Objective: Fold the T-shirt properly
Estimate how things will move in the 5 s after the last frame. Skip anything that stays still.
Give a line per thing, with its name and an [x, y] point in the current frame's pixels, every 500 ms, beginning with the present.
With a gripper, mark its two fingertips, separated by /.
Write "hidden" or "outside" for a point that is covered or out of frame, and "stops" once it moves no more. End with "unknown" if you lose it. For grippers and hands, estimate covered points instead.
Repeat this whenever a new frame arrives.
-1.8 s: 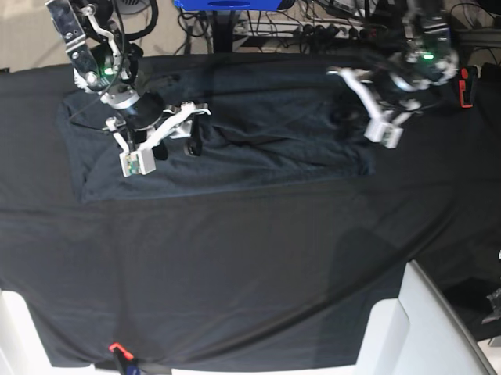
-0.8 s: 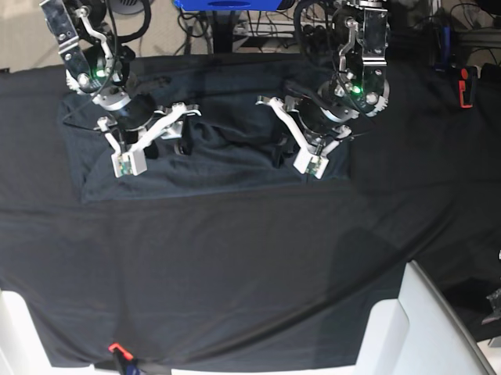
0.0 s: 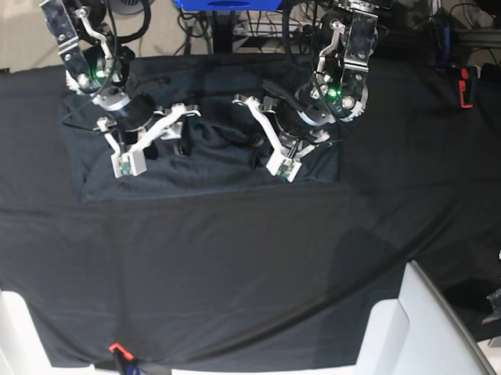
robot's left gripper: [255, 145]/[252, 143] [243, 147]/[219, 134] [224, 154]/[200, 138] [297, 136]/[296, 136] [284, 135]/[284, 135] [257, 114]/[257, 114] [243, 107]/[243, 107] [286, 121]/[286, 121] [278, 146]/[278, 146] [250, 181]/[250, 180] [230, 215]/[230, 215]
robot's right gripper: [186, 158]/[158, 161] [186, 158]/[158, 161] [175, 165]/[147, 166] [110, 169]/[108, 169] [106, 169]/[106, 169] [106, 169]/[106, 169] [106, 169]/[106, 169] [106, 165]/[106, 165] [106, 166]/[105, 166] [106, 162]/[106, 162] [134, 153]/[133, 152]

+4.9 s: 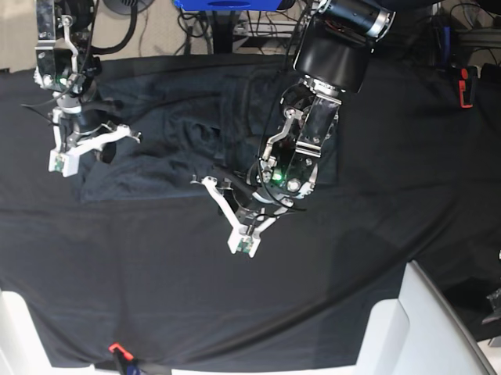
robot's left gripper: [225, 213]/[225, 213] [373, 170]/[373, 170] [460, 110]/[460, 110] [454, 112]/[454, 112] [453, 110]/[453, 110] [449, 101]/[449, 101] stops
robot's right gripper: [107, 165]/[106, 164] [236, 94]/[218, 99] [243, 94]/[226, 99] [243, 86]/[218, 93] [228, 81]/[226, 81] [227, 79]/[226, 80] [216, 77]/[215, 77] [222, 80]/[202, 85] [80, 196]/[63, 191] [79, 173]/[56, 160] [105, 152]/[79, 145]

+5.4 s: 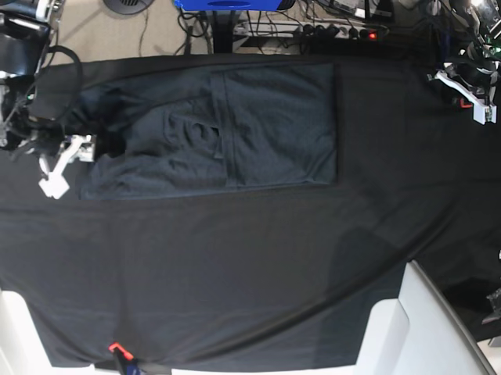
dark navy T-shirt: [207, 130] [211, 130] [216, 130] [234, 128] [255, 127] [266, 126] [271, 126] [273, 126] stops
robot's right gripper: [124, 152]/[96, 148] [132, 148]/[113, 145] [125, 139]/[123, 139] [148, 153]/[147, 153] [234, 140]/[231, 140] [267, 136]/[264, 136] [287, 142]/[284, 142] [287, 150]/[285, 150] [298, 153]/[295, 154] [304, 155]/[301, 155] [306, 143]/[304, 143]

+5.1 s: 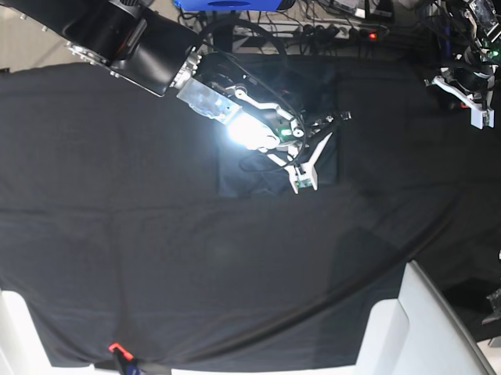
robot's right gripper: [310, 140]/[307, 141] [310, 142]/[308, 143] [319, 140]/[316, 141] [318, 137]/[312, 138] [334, 128]/[319, 133] [367, 105]/[354, 116] [268, 140]/[267, 140] [247, 145]/[247, 145] [286, 154]/[285, 154] [295, 181]/[295, 181] [307, 176]/[306, 176]

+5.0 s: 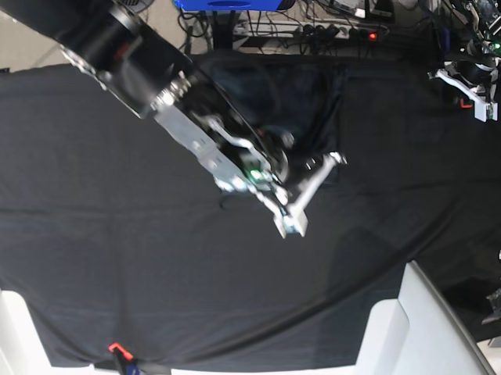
robot's left gripper: [449, 103]/[449, 103] [450, 104]/[450, 104] [450, 106]/[450, 106] [450, 106]/[450, 106] [449, 103]/[449, 103] [434, 118]/[434, 118] [419, 144]/[417, 144] [398, 205]/[375, 193] [346, 183]/[324, 171] [335, 183]/[314, 172] [333, 173]/[312, 163]
robot's right gripper: [307, 176]/[306, 176] [300, 128]/[300, 128] [318, 126]/[318, 126] [338, 134]/[338, 134] [337, 185]/[337, 185] [346, 170]/[324, 190] [272, 231]/[235, 235] [177, 180]/[146, 169] [165, 167]/[140, 150] stops

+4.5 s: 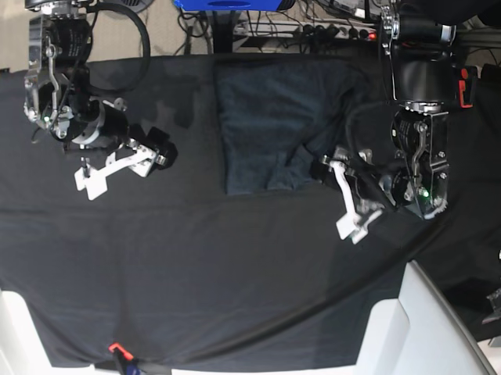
robot's left gripper: [335, 183]/[314, 172] [333, 173]/[312, 163] [326, 175]/[319, 172] [324, 168]/[323, 168] [344, 176]/[343, 176] [353, 168]/[353, 168] [363, 165]/[363, 164] [384, 169]/[374, 166] [443, 185]/[411, 179] [452, 127]/[424, 119] [405, 124]/[372, 116]
robot's right gripper: [165, 167]/[140, 150] [164, 167]/[140, 150] [165, 167]/[140, 150] [165, 169]/[140, 153] [166, 171]/[141, 154] [167, 171]/[142, 154] [168, 171]/[143, 154] [173, 174]/[147, 158] [197, 158]/[164, 148] [204, 148]/[173, 136] [209, 143]/[178, 131]

